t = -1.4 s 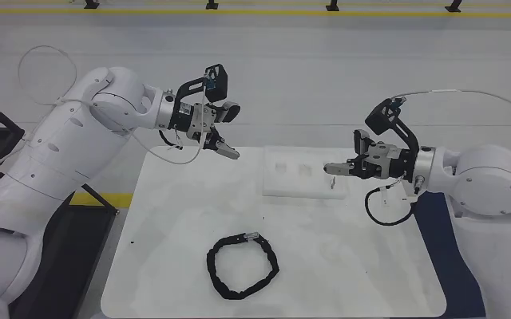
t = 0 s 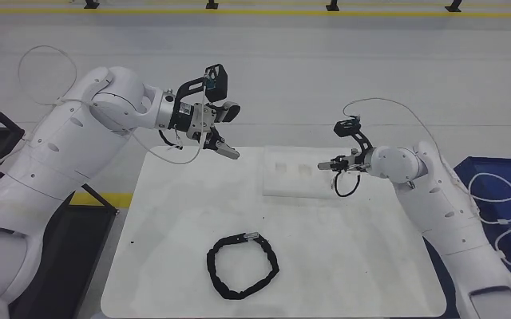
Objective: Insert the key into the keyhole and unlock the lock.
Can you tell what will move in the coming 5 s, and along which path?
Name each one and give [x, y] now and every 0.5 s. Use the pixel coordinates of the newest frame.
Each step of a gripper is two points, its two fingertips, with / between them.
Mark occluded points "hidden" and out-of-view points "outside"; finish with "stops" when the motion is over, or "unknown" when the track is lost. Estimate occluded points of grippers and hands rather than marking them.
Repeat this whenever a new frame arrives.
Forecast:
small silver key: [333, 183] [333, 183] [333, 183] [333, 183] [334, 183] [334, 174] [331, 165] [339, 168] [359, 163] [363, 162] [363, 162]
left gripper: [239, 108]/[238, 157] [239, 108]/[238, 157] [239, 108]/[238, 157] [239, 108]/[238, 157] [239, 108]/[238, 157] [239, 108]/[238, 157] [239, 108]/[238, 157] [239, 108]/[238, 157] [239, 108]/[238, 157] [234, 106]/[238, 154] [235, 149]/[236, 191]
right gripper: [338, 158]/[318, 166] [338, 165]/[321, 171] [338, 173]/[323, 176] [339, 179]/[326, 180] [337, 181]/[330, 182] [336, 171]/[331, 172] [334, 161]/[329, 162] [343, 163]/[338, 166] [365, 158]/[362, 163] [370, 157]/[367, 162] [370, 157]/[367, 162]

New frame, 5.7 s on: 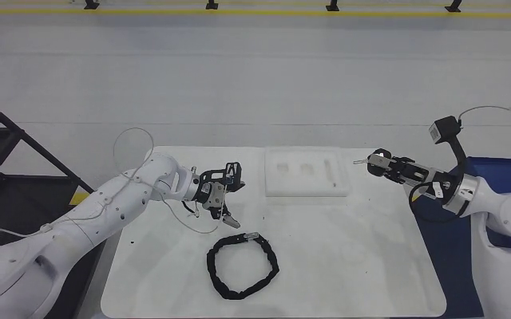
small silver key: [363, 162] [363, 162] [363, 162] [363, 162] [363, 162] [363, 162] [346, 172] [338, 176] [332, 179] [327, 182] [315, 186]
black chain lock: [243, 266] [243, 266] [243, 266] [243, 265] [244, 262] [246, 259] [270, 225] [281, 219] [288, 220] [295, 222] [295, 210]
left gripper: [244, 184]/[239, 226] [243, 188]/[240, 230] [247, 203]/[241, 244] [252, 216]/[244, 253] [257, 217]/[252, 240] [262, 219]/[259, 227] [281, 201]/[277, 211] [291, 197]/[288, 206] [300, 196]/[297, 205] [309, 195]/[306, 204] [308, 191]/[306, 200]
right gripper: [370, 157]/[367, 162] [370, 157]/[367, 162] [370, 157]/[367, 162] [370, 157]/[367, 162] [370, 157]/[367, 162] [370, 157]/[367, 162] [353, 166]/[350, 171] [344, 171]/[341, 175] [337, 173]/[334, 178] [331, 176]/[327, 181] [318, 180]/[314, 185]

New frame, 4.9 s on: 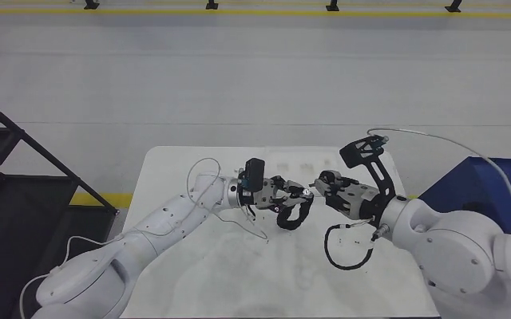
small silver key: [316, 185] [311, 191] [312, 191] [312, 192] [311, 192] [311, 192] [311, 192] [310, 190] [308, 188] [307, 186] [307, 195]
black chain lock: [295, 210] [296, 211] [295, 215] [294, 212] [294, 213] [293, 213] [293, 213] [292, 212] [291, 212] [290, 211] [285, 216]
right gripper: [319, 179]/[315, 183] [315, 184]/[311, 189] [315, 183]/[311, 188] [315, 185]/[311, 189] [315, 185]/[311, 190] [315, 185]/[311, 189] [315, 184]/[311, 189] [314, 183]/[305, 198] [313, 181]/[299, 207] [312, 179]/[294, 215] [315, 181]/[298, 227]

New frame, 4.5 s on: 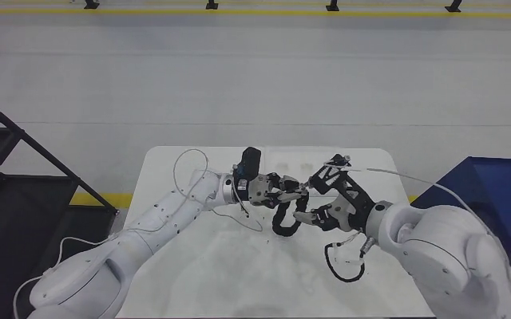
small silver key: [307, 186] [307, 195] [308, 205] [308, 211] [307, 212] [307, 212] [306, 211] [302, 211] [294, 214] [282, 225] [278, 228]
black chain lock: [290, 211] [285, 216] [279, 221] [278, 224] [278, 226] [277, 227] [278, 231] [279, 236] [276, 237] [271, 239] [269, 239]
left gripper: [303, 186]/[302, 195] [301, 195]/[300, 204] [298, 203]/[298, 213] [296, 209]/[295, 219] [295, 211]/[295, 221] [295, 211]/[295, 221] [295, 210]/[294, 220] [290, 208]/[288, 218] [282, 207]/[280, 220] [275, 207]/[273, 228] [267, 178]/[265, 209]
right gripper: [312, 179]/[294, 215] [315, 181]/[298, 227] [318, 182]/[303, 239] [315, 187]/[307, 233] [307, 203]/[306, 220] [306, 208]/[305, 213] [305, 208]/[303, 213] [309, 205]/[300, 221] [318, 198]/[299, 227] [323, 193]/[301, 224] [325, 169]/[304, 206]

